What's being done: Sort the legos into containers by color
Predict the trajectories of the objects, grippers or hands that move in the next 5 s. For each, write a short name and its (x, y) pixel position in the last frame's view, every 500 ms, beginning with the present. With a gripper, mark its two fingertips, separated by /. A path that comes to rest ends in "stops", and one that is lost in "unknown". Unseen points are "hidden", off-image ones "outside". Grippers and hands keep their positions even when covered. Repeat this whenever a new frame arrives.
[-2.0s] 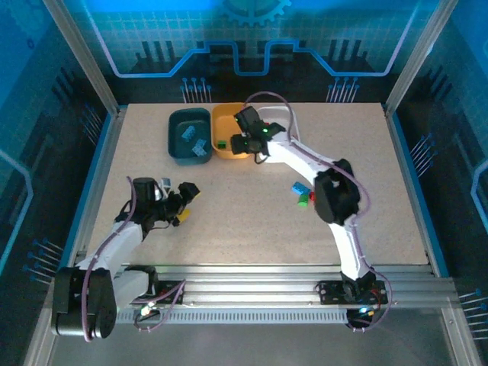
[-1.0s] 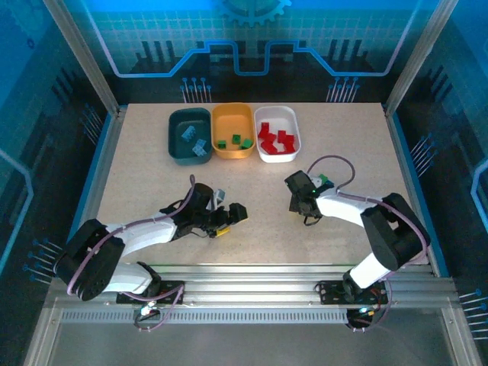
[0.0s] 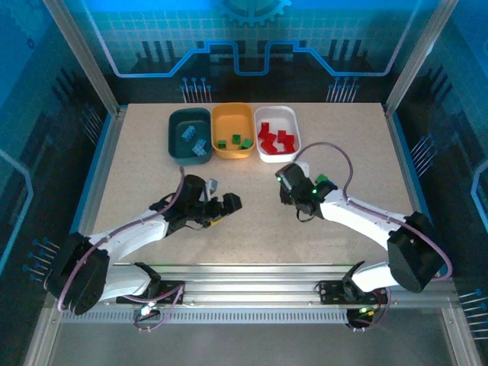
robot's left gripper: (223, 216)/(241, 206) (192, 207)/(205, 189) (194, 211)/(207, 193) (224, 222)/(241, 210) (237, 224)/(255, 215) (236, 225)/(255, 216) (236, 226)/(254, 216) (236, 227)/(255, 217) (231, 221)/(249, 211) (203, 201)/(219, 187) (194, 201)/(210, 186)
robot's right gripper: (287, 190)/(296, 190) (233, 146)/(241, 146) (229, 138)/(245, 136) (303, 166)/(321, 168) (310, 175)/(325, 178) (316, 176)/(331, 181) (312, 172)/(327, 176) (303, 177)/(318, 180) (306, 176)/(316, 178) (295, 168)/(305, 169) (250, 138)/(258, 137)

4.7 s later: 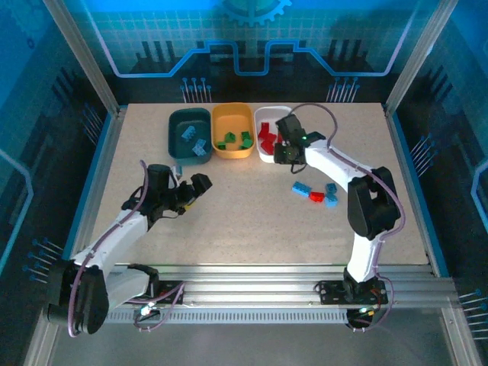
long blue lego brick: (301, 188) (301, 188) (301, 188) (301, 188) (300, 187) (299, 184) (298, 182) (298, 182) (298, 182) (290, 183) (276, 185)
robot's left gripper: (195, 199)/(211, 184) (196, 204)/(211, 189) (201, 203)/(215, 188) (234, 229)/(252, 219) (239, 226)/(257, 217) (236, 225)/(254, 216) (234, 224)/(253, 215) (210, 207)/(225, 192) (202, 209)/(218, 194) (200, 206)/(215, 190) (204, 213)/(219, 197)
robot's right gripper: (280, 156)/(289, 156) (242, 135)/(250, 134) (249, 142)/(264, 139) (302, 202)/(319, 202) (309, 198)/(325, 200) (309, 191)/(323, 193) (309, 191)/(321, 193) (286, 149)/(298, 150) (273, 133)/(290, 133) (310, 183)/(316, 184) (298, 182)/(304, 182)

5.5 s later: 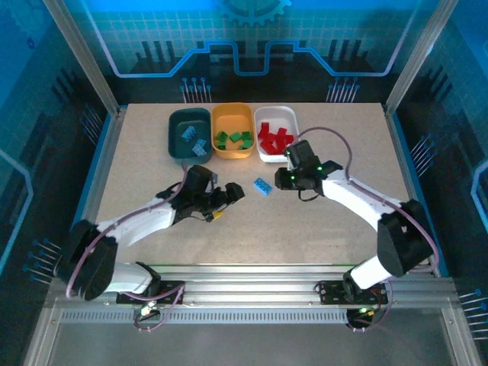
long blue lego brick: (262, 186) (262, 186) (262, 186) (261, 188) (252, 194) hidden hidden hidden (199, 130) stops
blue lego brick: hidden hidden hidden hidden hidden hidden hidden hidden (334, 194) (330, 195) (324, 193)
robot's left gripper: (224, 210)/(243, 197) (253, 194)/(271, 185) (255, 189)/(269, 183) (255, 189)/(264, 186) (244, 194)/(251, 193) (191, 146)/(198, 143) (191, 136)/(202, 131) (179, 152)/(197, 139) (200, 199)/(217, 185) stops
robot's right gripper: (279, 180)/(285, 180) (309, 188)/(316, 190) (311, 187)/(318, 189) (311, 188)/(318, 189) (310, 188)/(318, 190) (310, 189)/(317, 190) (311, 188)/(320, 190) (319, 190)/(339, 196) (330, 189)/(347, 196) (320, 186)/(336, 192) (322, 190)/(331, 193)

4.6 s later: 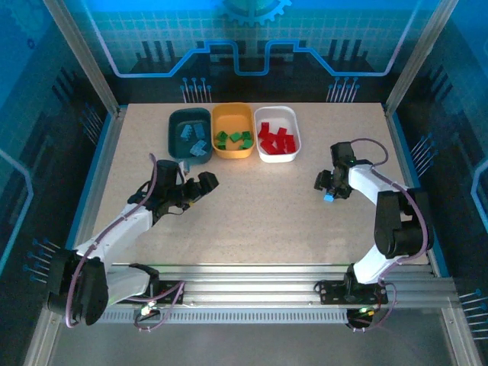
blue lego brick: (329, 195) (320, 192) (303, 185) (260, 172) (218, 159) (192, 152) stops
robot's left gripper: (200, 195)/(217, 183) (200, 198)/(218, 185) (189, 196)/(204, 180) (172, 208)/(178, 186) (175, 206)/(180, 184) (178, 203)/(183, 182) (222, 224)/(239, 211) (236, 220)/(254, 209) (238, 214)/(256, 204) (214, 199)/(230, 185) (174, 207)/(182, 185)
robot's right gripper: (320, 187)/(335, 192) (323, 189)/(331, 192) (299, 181)/(306, 182) (212, 139)/(218, 138) (196, 139)/(209, 136) (211, 144)/(227, 138) (316, 179)/(340, 186) (323, 179)/(341, 183) (330, 182)/(339, 185) (317, 171)/(324, 173) (228, 152)/(235, 151)

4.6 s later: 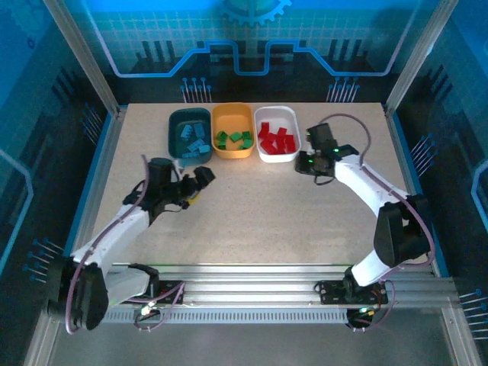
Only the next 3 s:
robot's left gripper: (199, 194)/(214, 178) (172, 209)/(178, 186) (170, 209)/(173, 185) (167, 195)/(174, 174) (151, 186)/(173, 177) (150, 175)/(175, 172) (160, 168)/(184, 168)
robot's right gripper: (300, 166)/(307, 167) (215, 150)/(222, 149) (194, 148)/(205, 146) (195, 144)/(219, 134) (292, 162)/(318, 149) (312, 185)/(336, 179) (312, 172)/(337, 167)

